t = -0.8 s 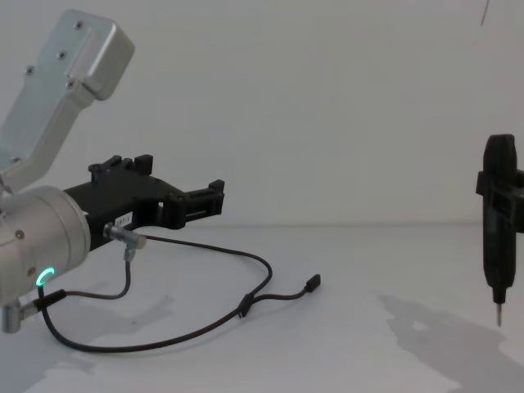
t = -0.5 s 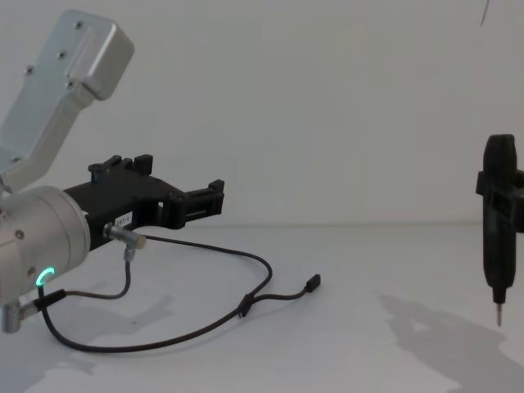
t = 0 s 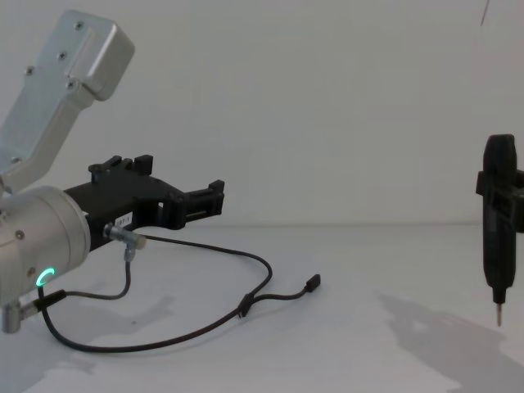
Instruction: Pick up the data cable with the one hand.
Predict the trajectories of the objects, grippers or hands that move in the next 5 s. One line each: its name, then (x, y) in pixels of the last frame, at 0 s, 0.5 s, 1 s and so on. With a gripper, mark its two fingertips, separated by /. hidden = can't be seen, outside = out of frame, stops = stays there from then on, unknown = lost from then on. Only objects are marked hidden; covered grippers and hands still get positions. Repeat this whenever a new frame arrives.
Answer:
black data cable: (177, 286) (177, 286) (177, 286) (177, 286) (177, 286) (177, 285) (180, 282) (188, 277) (196, 271) (199, 268) (200, 267)
black voltage tester pen: (499, 223) (499, 223) (499, 223) (499, 223) (499, 223) (499, 223) (499, 223) (499, 223) (498, 221) (477, 188) (415, 116)
left gripper: (145, 165)/(218, 192) (155, 159)/(225, 189) (198, 199)/(260, 236) (234, 247)/(289, 289) (245, 277)/(292, 313) (250, 288)/(279, 308) (258, 278)/(272, 288) (267, 251)/(276, 257) (272, 227)/(281, 234) (271, 221)/(280, 228) (271, 219)/(280, 226)
right gripper: (481, 183)/(509, 180) (481, 183)/(509, 180) (481, 183)/(509, 180) (481, 183)/(509, 180) (481, 183)/(509, 180) (481, 183)/(509, 180) (481, 183)/(509, 180) (481, 183)/(509, 180) (480, 181)/(508, 178) (461, 150)/(490, 147) (404, 77)/(434, 76)

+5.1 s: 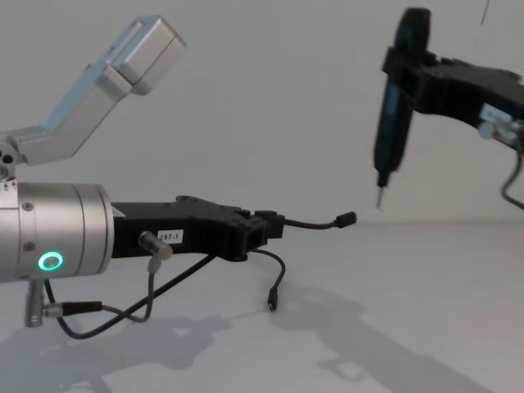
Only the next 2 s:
black voltage tester pen: (399, 101) (361, 85) (350, 97) (365, 109) (374, 116)
right gripper: (388, 61)/(418, 61) (352, 48)/(382, 47) (343, 61)/(371, 62) (358, 74)/(385, 74) (367, 81)/(393, 82)

